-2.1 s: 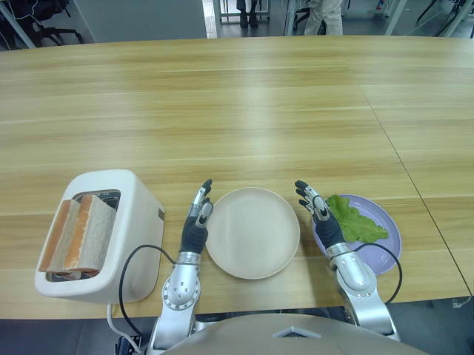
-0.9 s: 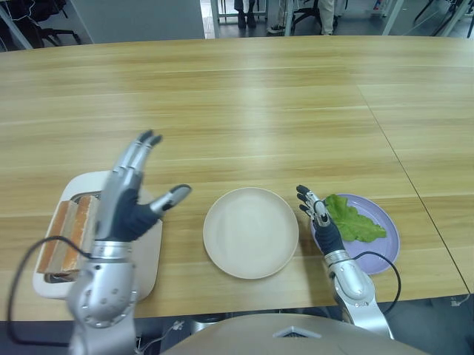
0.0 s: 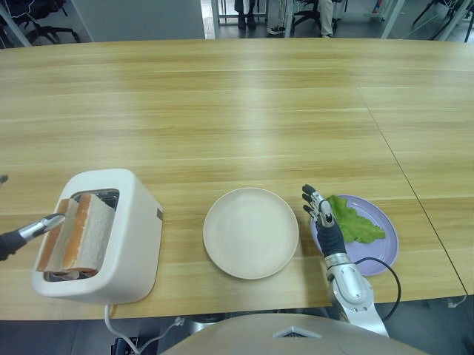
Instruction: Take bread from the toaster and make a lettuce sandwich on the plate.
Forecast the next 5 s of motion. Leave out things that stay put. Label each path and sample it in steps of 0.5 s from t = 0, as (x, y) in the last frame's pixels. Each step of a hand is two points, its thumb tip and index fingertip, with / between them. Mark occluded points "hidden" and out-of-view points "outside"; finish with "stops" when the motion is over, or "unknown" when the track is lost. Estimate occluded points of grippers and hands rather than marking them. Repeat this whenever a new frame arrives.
slice of white bread: (62, 237) (62, 237) (57, 237) (52, 238) (51, 223) (23, 178) (73, 160) (181, 175) (237, 199) (253, 213) (263, 225)
slice of white bread: (88, 234) (88, 234) (81, 236) (74, 237) (85, 235) stops
left robot hand: (64, 217)/(7, 177) (74, 240)/(26, 206) (63, 243)/(31, 220) (53, 247)/(37, 233) (50, 212)/(37, 200) (17, 156)/(12, 143) (61, 139)/(60, 126) (163, 155)/(161, 146) (220, 181)/(217, 175) (238, 196)/(236, 190) (250, 208)/(247, 201)
right robot hand: (324, 203)/(305, 186) (330, 200)/(311, 183) (337, 197)/(315, 179) (343, 194)/(320, 175) (339, 194)/(316, 176) (336, 195)/(315, 178) (336, 190)/(314, 172) (337, 183)/(313, 162) (322, 190)/(298, 157) (313, 195)/(294, 160) (307, 198)/(294, 164)

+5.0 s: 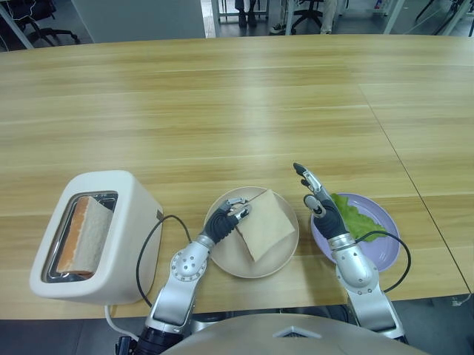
left robot hand: (250, 208)/(247, 201) (248, 209)/(243, 194) (237, 200)/(226, 175) (225, 181)/(218, 154) (223, 195)/(210, 166) (218, 204)/(200, 177) (217, 208)/(199, 180) (213, 212)/(195, 182) (213, 214)/(194, 185) (206, 223)/(187, 193) (203, 227)/(184, 196)
right robot hand: (307, 198)/(294, 164) (310, 194)/(295, 162) (311, 193)/(296, 161) (309, 192)/(304, 159) (339, 193)/(355, 159) (327, 206)/(345, 167) (307, 227)/(317, 189) (309, 206)/(321, 171) (307, 219)/(318, 185) (311, 232)/(319, 196) (321, 226)/(324, 199)

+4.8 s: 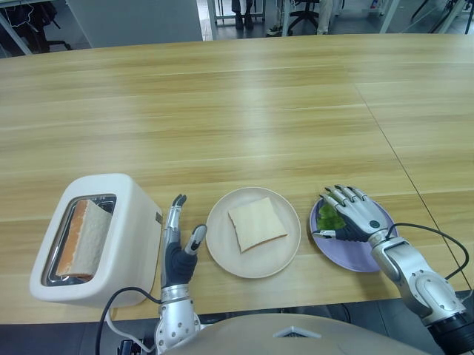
green lettuce leaf: (350, 222) (358, 222) (352, 227) (343, 206) (327, 189) (302, 194) (275, 204) (251, 216) (248, 222) stops
left robot hand: (204, 226)/(185, 196) (200, 227)/(181, 196) (200, 226)/(181, 195) (202, 222)/(184, 191) (208, 217)/(191, 186) (216, 211)/(202, 180) (225, 206)/(213, 176) (230, 204)/(220, 174) (230, 203)/(220, 174) (227, 204)/(217, 175) (204, 198)/(187, 162)
right robot hand: (313, 233)/(320, 195) (333, 214)/(330, 204) (333, 208)/(330, 198) (338, 182)/(335, 174) (322, 171)/(320, 164) (293, 179)/(292, 173) (264, 193)/(263, 186) (239, 211)/(238, 203) (231, 233)/(235, 198) (269, 196)/(262, 172) (344, 177)/(317, 165)

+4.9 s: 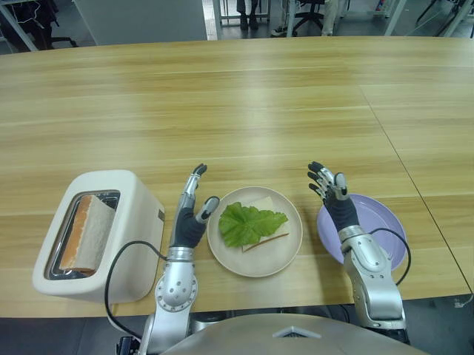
slice of white bread: (85, 235) (85, 235) (85, 235) (85, 235) (84, 234) (78, 226) (65, 200) (85, 179) (155, 184) (226, 188) (248, 205)
left robot hand: (217, 199)/(206, 166) (152, 192)/(110, 148) (105, 203)/(48, 159) (89, 228)/(50, 200) (83, 231)/(66, 214) (73, 216)/(60, 200) (48, 178)/(38, 166) (62, 155)/(54, 145) (137, 160)/(133, 151) (212, 165)/(213, 157) (239, 181)/(241, 174)
right robot hand: (340, 175)/(313, 163) (358, 186)/(333, 172) (370, 192)/(346, 179) (370, 193)/(348, 179) (369, 193)/(349, 180) (368, 193)/(348, 180) (367, 192)/(348, 179) (357, 193)/(341, 174) (332, 198)/(325, 166) (307, 204)/(308, 158) (273, 233)/(271, 183)

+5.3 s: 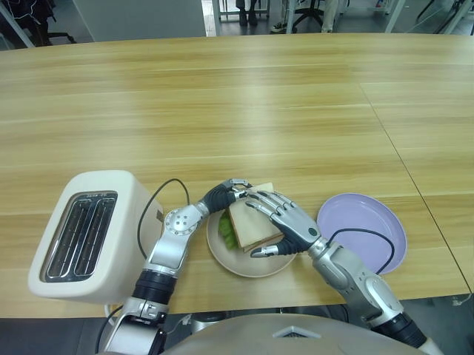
slice of white bread: (258, 224) (259, 225) (260, 224) (262, 224) (262, 224) (263, 224) (263, 225) (265, 225) (265, 225) (263, 219) (264, 203)
slice of white bread: (255, 217) (253, 213) (253, 212) (253, 213) (254, 214) (255, 214) (257, 214) (259, 214) (260, 214) (258, 209) (259, 192)
green lettuce leaf: (249, 226) (248, 226) (249, 226) (250, 227) (251, 227) (251, 227) (252, 227) (253, 228) (254, 227) (252, 221) (253, 204)
beige plate: (254, 232) (254, 232) (254, 232) (254, 231) (254, 231) (255, 231) (256, 231) (257, 231) (258, 231) (256, 225) (257, 207)
left robot hand: (248, 192)/(250, 186) (247, 191)/(249, 184) (247, 190)/(248, 183) (248, 191)/(246, 185) (240, 192)/(239, 178) (225, 193)/(229, 164) (223, 213)/(228, 182) (238, 260)/(242, 249) (249, 292)/(253, 287) (249, 286)/(254, 279) (250, 251)/(255, 243)
right robot hand: (251, 254)/(246, 203) (251, 255)/(245, 206) (250, 255)/(244, 209) (250, 253)/(244, 209) (259, 241)/(249, 201) (275, 222)/(258, 186) (284, 225)/(266, 199) (282, 262)/(273, 252) (277, 282)/(271, 277) (270, 272)/(266, 268) (265, 248)/(261, 242)

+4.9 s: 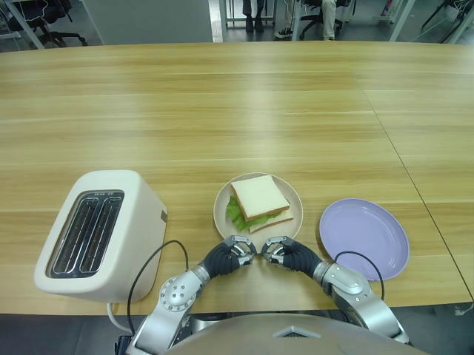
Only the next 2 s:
slice of white bread: (264, 209) (260, 180) (255, 174) (251, 168) (246, 163)
slice of white bread: (260, 197) (255, 172) (250, 166) (244, 160) (239, 155)
green lettuce leaf: (254, 209) (251, 182) (246, 177) (242, 172) (237, 167)
beige plate: (258, 213) (254, 185) (250, 179) (246, 173) (241, 166)
left robot hand: (250, 260)/(256, 252) (248, 214)/(252, 208) (234, 201)/(240, 188) (220, 188)/(229, 169) (207, 175)/(217, 149)
right robot hand: (266, 257)/(262, 252) (261, 209)/(258, 203) (281, 193)/(271, 187) (301, 177)/(285, 171) (321, 162)/(298, 155)

